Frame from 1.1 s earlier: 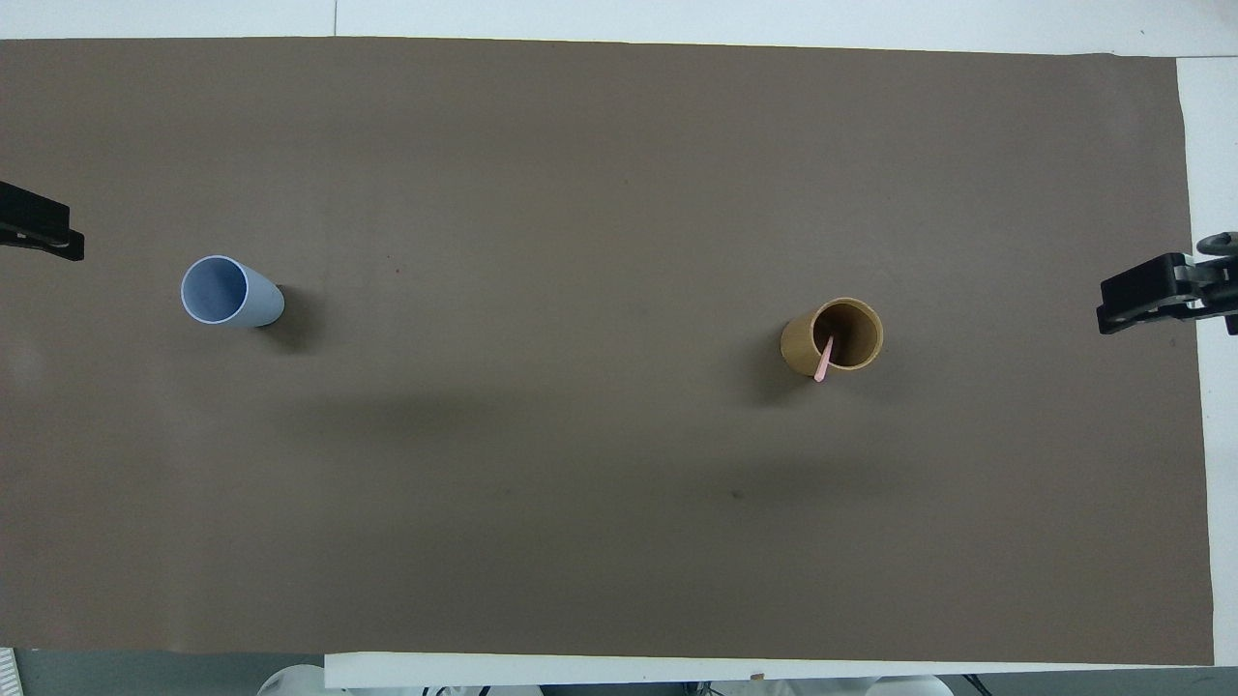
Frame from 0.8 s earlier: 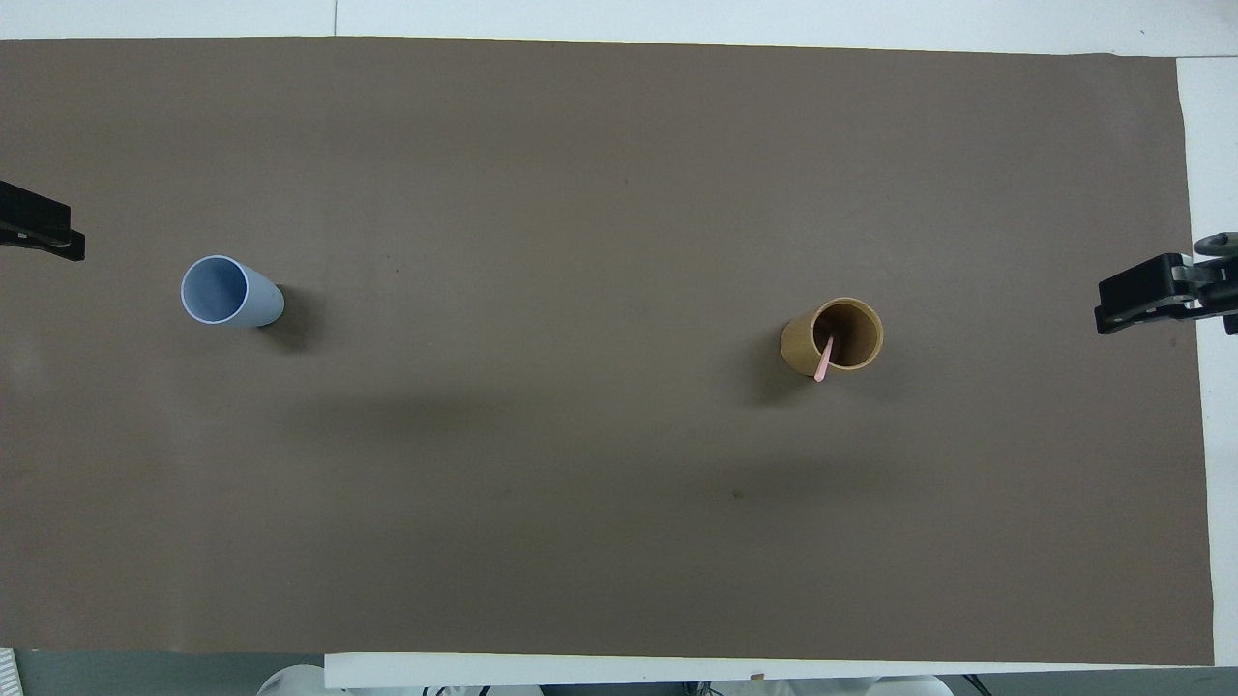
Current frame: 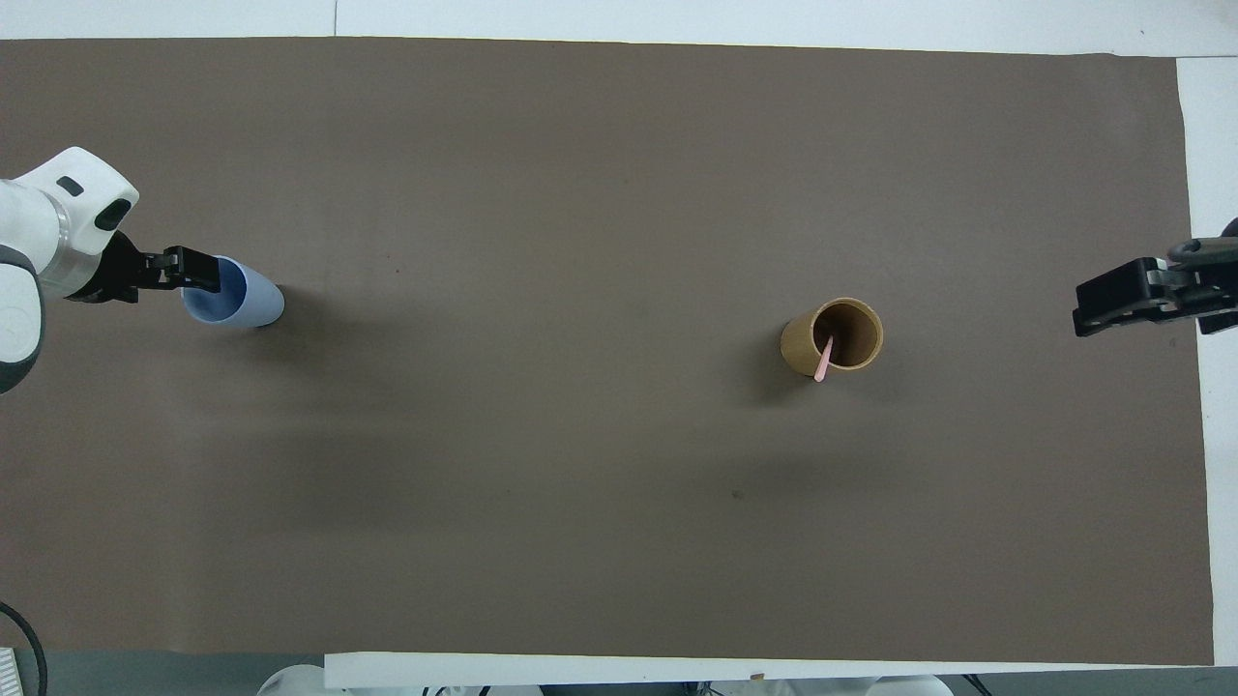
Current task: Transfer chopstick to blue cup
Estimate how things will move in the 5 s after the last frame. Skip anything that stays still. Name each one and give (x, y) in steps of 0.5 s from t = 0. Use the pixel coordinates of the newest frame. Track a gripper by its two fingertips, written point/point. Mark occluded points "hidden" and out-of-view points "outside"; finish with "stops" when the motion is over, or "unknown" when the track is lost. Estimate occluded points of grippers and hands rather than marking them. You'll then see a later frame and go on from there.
blue cup: (232, 292) (232, 291) (236, 284) (432, 292) (496, 328) (501, 336) (501, 336) (501, 336) hidden hidden hidden
pink chopstick: (824, 358) (824, 358) (824, 358) (824, 358) (834, 361) (849, 352) (806, 328) (616, 319) (430, 326) (425, 341) (447, 357)
robot's left gripper: (210, 282)/(132, 293) (211, 292)/(161, 303) (188, 286)/(185, 286) (394, 296)/(391, 297) (471, 341)/(468, 342) (477, 339)/(463, 345) (433, 272)/(361, 311) (200, 274)/(104, 299) (113, 244)/(19, 265) (126, 256)/(25, 269) (120, 262)/(19, 277)
robot's right gripper: (1196, 321)/(1079, 323) (972, 341)/(875, 316) (871, 379)/(795, 343) (850, 401)/(801, 378) (829, 392)/(822, 388) (847, 389)/(840, 385) (860, 373)/(852, 368) (543, 343)/(535, 334) (386, 341)/(380, 333) (377, 365)/(373, 357) (408, 382)/(405, 375)

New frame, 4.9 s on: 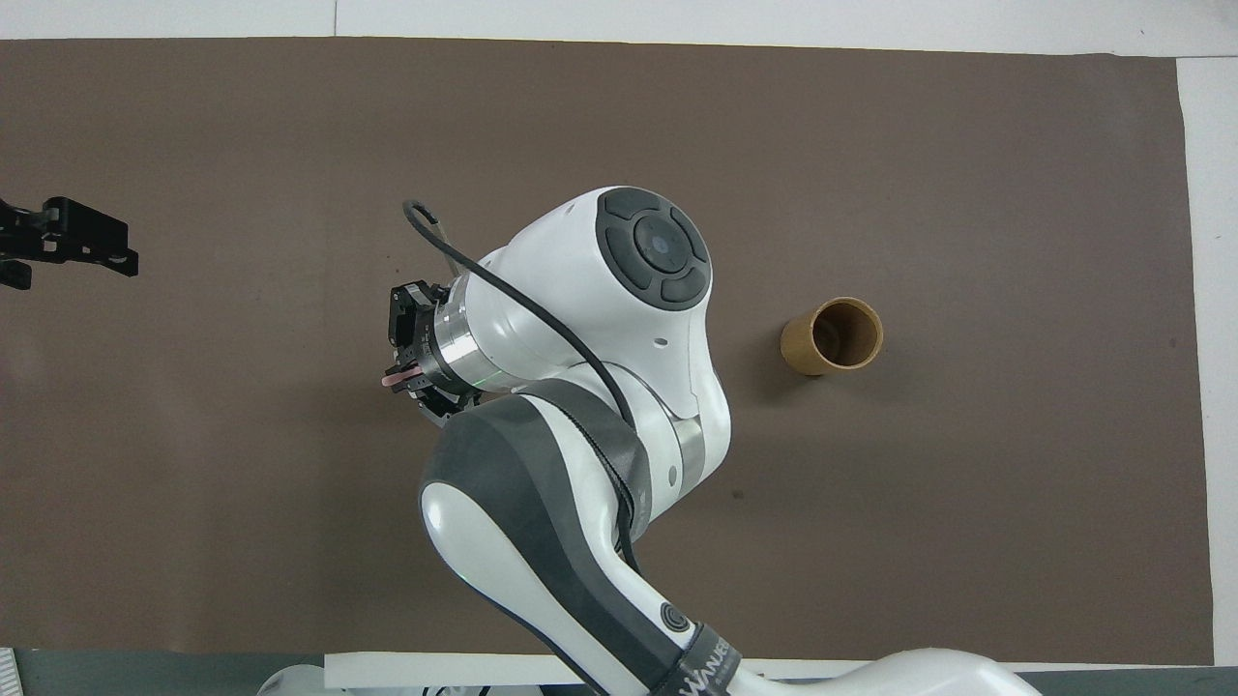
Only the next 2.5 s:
pink chopstick: (441, 356) (473, 365) stops
robot's right gripper: (404, 382)/(401, 374) (449, 382)/(424, 316) (770, 250)/(710, 171) (1148, 274)/(1038, 252) outside/(1132, 287) outside/(1116, 287)

